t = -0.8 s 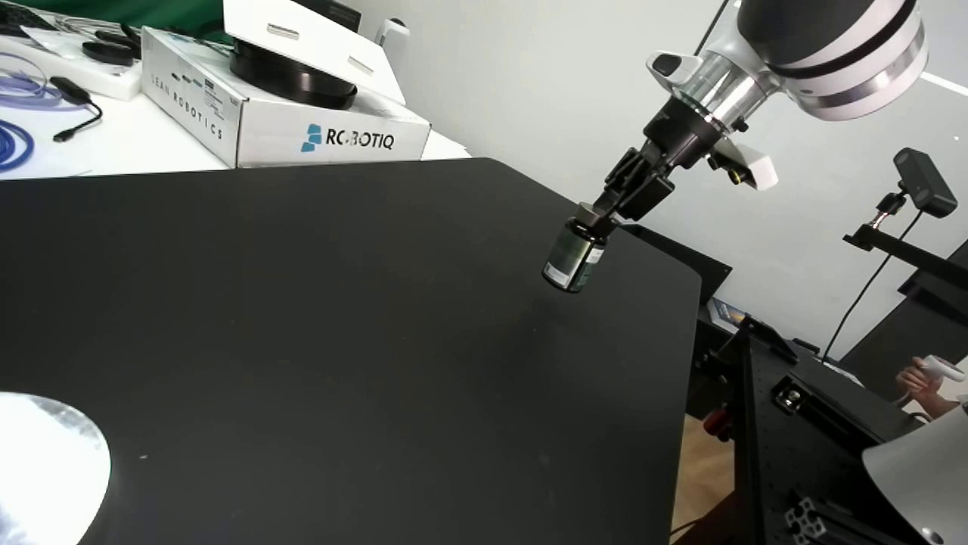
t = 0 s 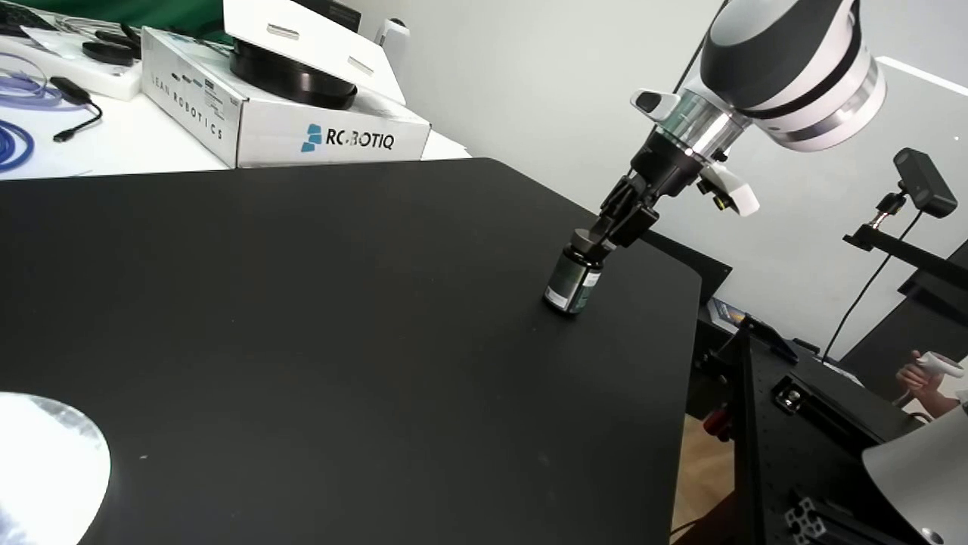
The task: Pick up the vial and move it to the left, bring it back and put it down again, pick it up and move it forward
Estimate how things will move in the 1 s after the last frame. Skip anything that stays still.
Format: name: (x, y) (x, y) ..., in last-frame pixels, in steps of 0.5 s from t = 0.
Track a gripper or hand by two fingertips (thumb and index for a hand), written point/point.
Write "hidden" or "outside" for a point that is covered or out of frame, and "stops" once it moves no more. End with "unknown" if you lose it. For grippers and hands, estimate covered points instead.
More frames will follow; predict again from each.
human hand: (915, 354)/(898, 374) (945, 332)/(927, 345) outside
gripper: (590, 241)/(593, 257) (589, 223)/(595, 246) (597, 179)/(604, 200)

